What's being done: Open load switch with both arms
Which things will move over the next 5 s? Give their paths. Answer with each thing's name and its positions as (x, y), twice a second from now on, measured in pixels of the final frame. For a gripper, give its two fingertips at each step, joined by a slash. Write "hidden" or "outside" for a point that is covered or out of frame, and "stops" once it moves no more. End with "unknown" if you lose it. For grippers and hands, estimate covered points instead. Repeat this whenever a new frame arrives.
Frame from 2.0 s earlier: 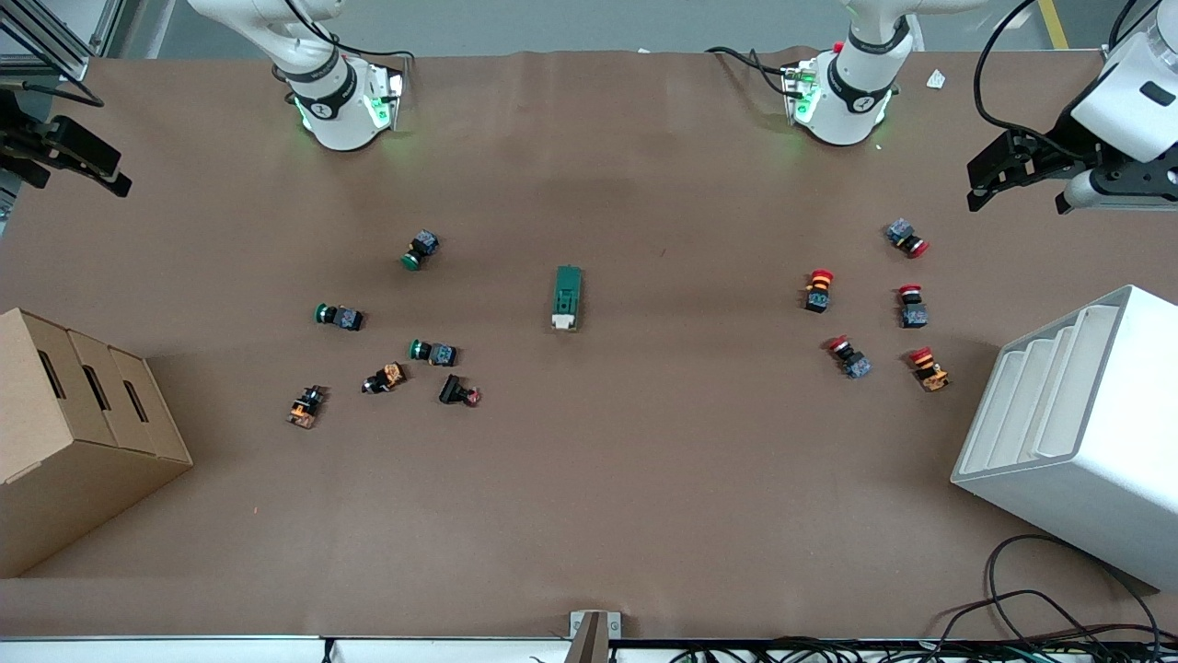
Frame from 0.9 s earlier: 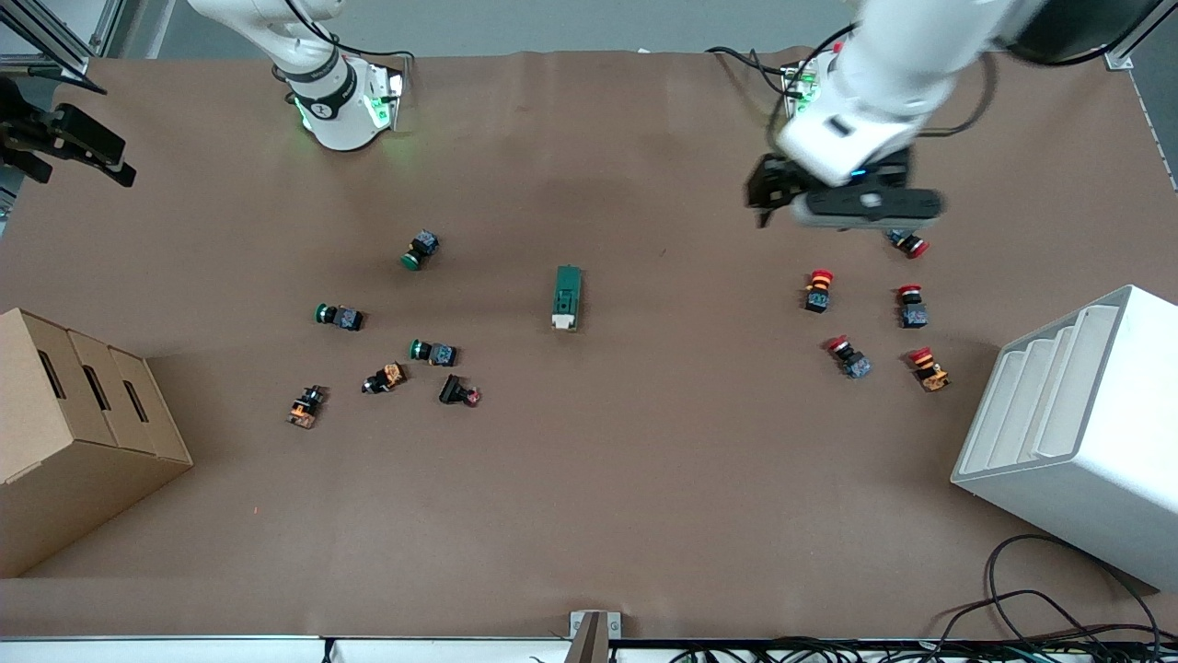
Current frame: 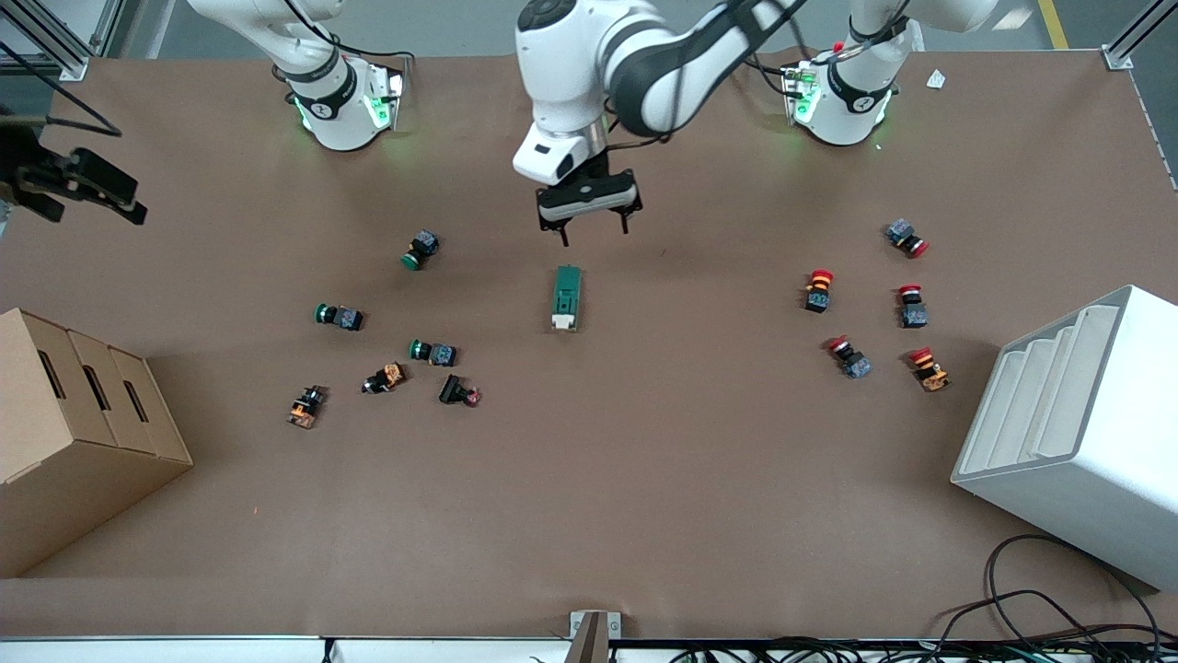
robot's left gripper: (567, 243)/(621, 231) (547, 255)/(593, 244) (548, 266)/(592, 262) (542, 273)/(586, 275) (544, 281)/(588, 284) stops
robot's right gripper: (66, 216)/(143, 219) (231, 246)/(293, 269) (382, 261)/(428, 299) (429, 282)/(468, 323) (486, 286)/(518, 328) (520, 285)/(543, 328) (536, 290)/(556, 332) (540, 287)/(560, 329) (540, 258)/(563, 300) (547, 239)/(571, 280) (547, 234)/(572, 273)

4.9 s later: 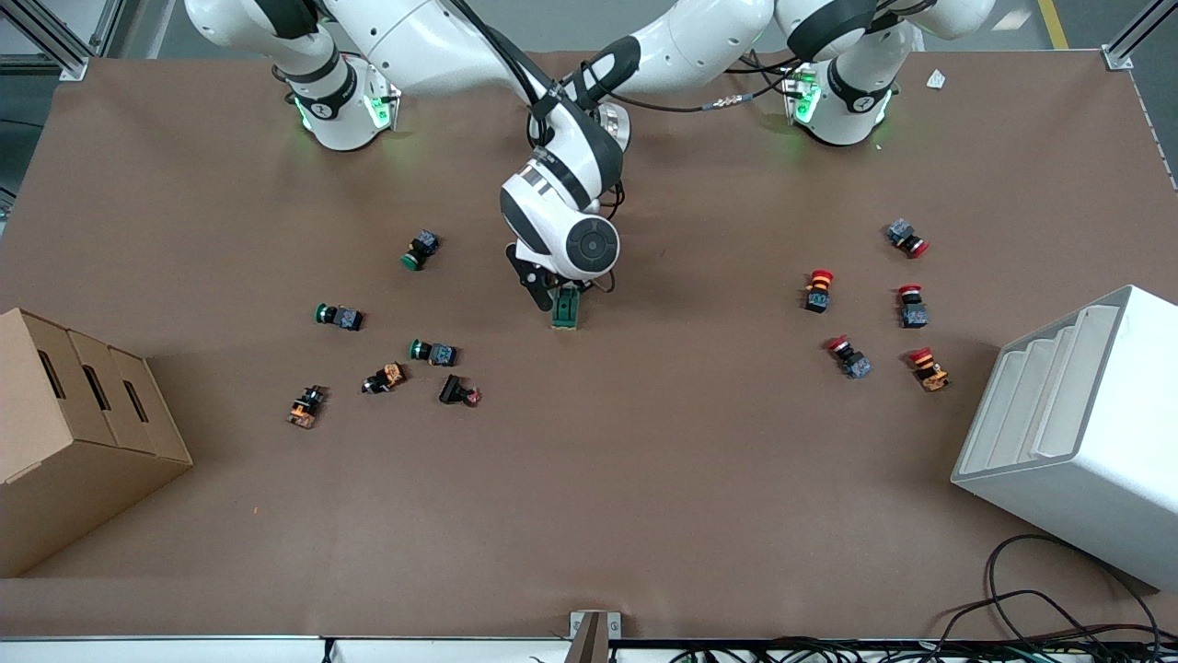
robot's left gripper: (547, 285)/(591, 287) (547, 286)/(592, 288) (536, 270)/(582, 268) (541, 268)/(594, 257) (613, 291)/(678, 273) (736, 296)/(811, 283) (868, 262)/(949, 258) (930, 240)/(1014, 239) (974, 225)/(1056, 228) stops
robot's right gripper: (547, 234)/(572, 273) (529, 252)/(556, 291) (450, 306)/(489, 342) (357, 359)/(411, 381) (228, 383)/(293, 386) (141, 343)/(210, 344) (110, 314)/(180, 317) (73, 270)/(149, 272) (29, 253)/(109, 258) (35, 241)/(114, 246) (54, 234)/(134, 236)

